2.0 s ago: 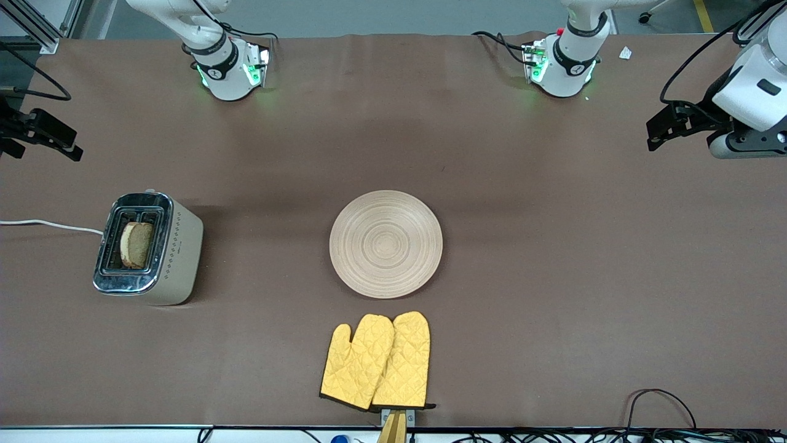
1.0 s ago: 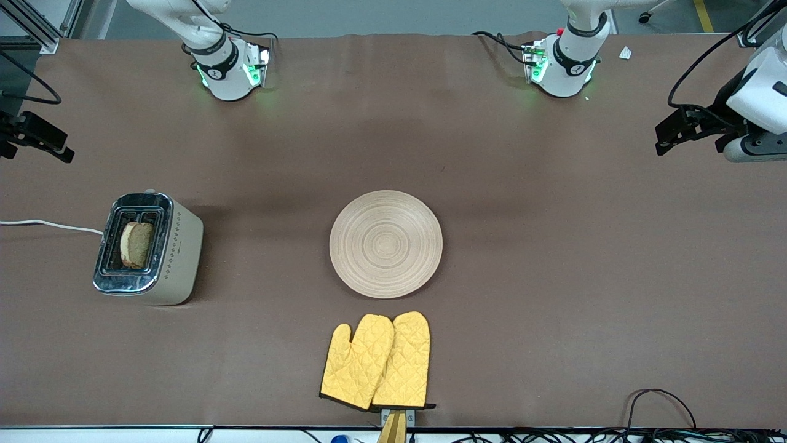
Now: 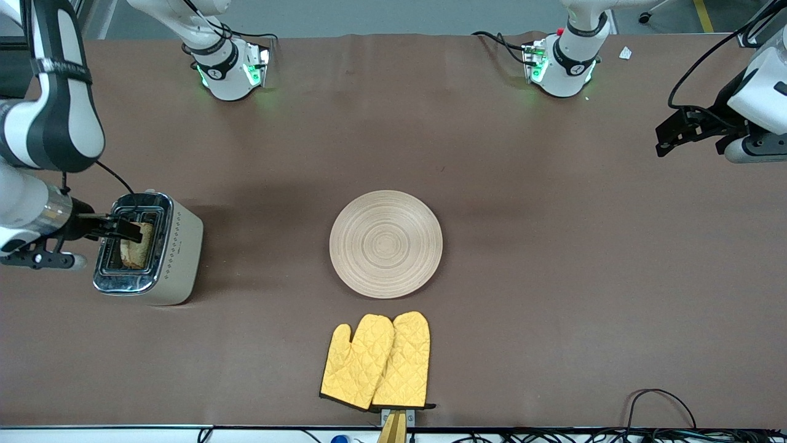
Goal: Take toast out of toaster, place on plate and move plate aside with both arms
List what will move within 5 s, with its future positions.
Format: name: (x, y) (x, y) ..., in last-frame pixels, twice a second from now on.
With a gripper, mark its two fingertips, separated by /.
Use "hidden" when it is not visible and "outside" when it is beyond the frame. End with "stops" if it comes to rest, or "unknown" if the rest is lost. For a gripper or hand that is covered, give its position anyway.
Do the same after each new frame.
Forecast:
slice of toast: (139, 245) (139, 245) (134, 235) (134, 224) (219, 213) (327, 236) (378, 249) (366, 236) stops
robot's left gripper: (660, 152)/(715, 150) (662, 152)/(718, 150) (667, 150)/(724, 148) (667, 149)/(724, 147) (655, 147)/(710, 147) (636, 157)/(688, 159) (586, 174)/(630, 179) (562, 192)/(599, 196) (529, 224)/(554, 233) (480, 245)/(494, 254) (447, 250)/(457, 256)
robot's right gripper: (97, 235)/(137, 238) (111, 247)/(139, 249) (126, 247)/(129, 247) (105, 221)/(108, 221) (195, 206)/(197, 206) (324, 232)/(326, 233) (371, 252)/(374, 253) (363, 247)/(386, 254) (348, 251)/(377, 261) (243, 265)/(280, 271) (136, 231)/(182, 233)

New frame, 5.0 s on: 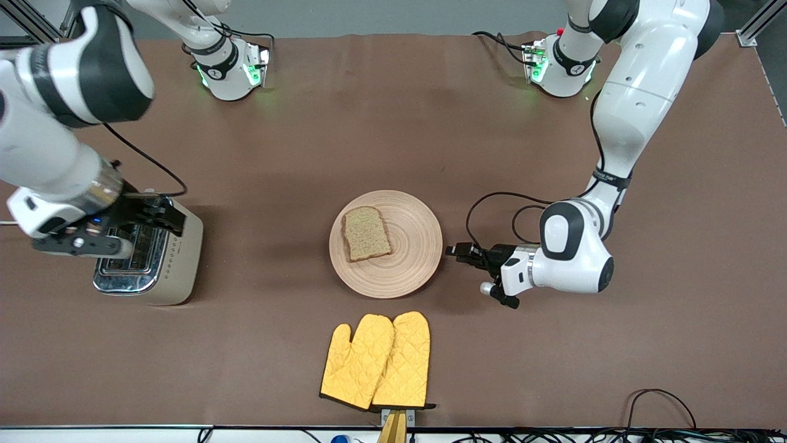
slice of toast: (366, 234) (366, 234) (366, 233) (366, 250) (411, 289) (482, 334) (534, 330) (559, 302) stops
round wooden plate: (386, 244) (386, 244) (385, 243) (386, 258) (434, 293) (510, 333) (561, 327) (584, 299) stops
robot's left gripper: (446, 250)/(456, 257) (436, 251)/(441, 256) (432, 253)/(434, 255) (432, 262)/(434, 264) (484, 294)/(485, 294) (567, 316)/(567, 316) (616, 311)/(616, 311) (630, 281)/(631, 281) (634, 277)/(635, 278) (671, 288)/(681, 289) (632, 309)/(656, 304)
robot's right gripper: (130, 229)/(176, 231) (41, 192)/(89, 192) (13, 162)/(65, 161) (6, 149)/(59, 149) stops

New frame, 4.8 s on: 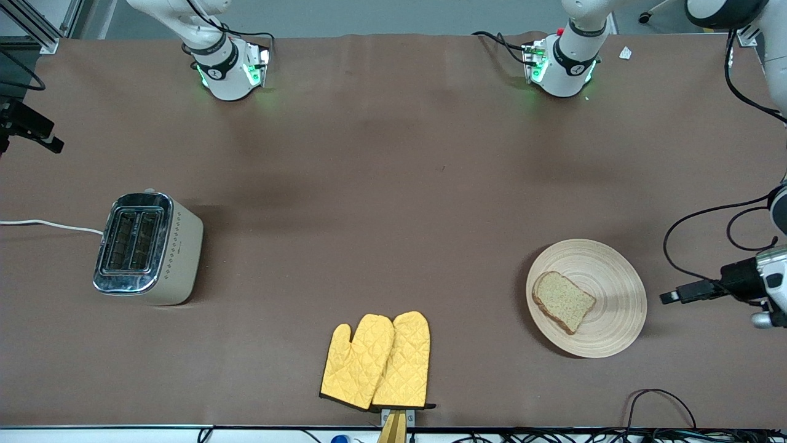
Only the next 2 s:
robot's left gripper: (662, 301)/(679, 301) (611, 305)/(643, 297) (613, 260)/(658, 253) (664, 185)/(721, 179) (665, 143)/(719, 140)

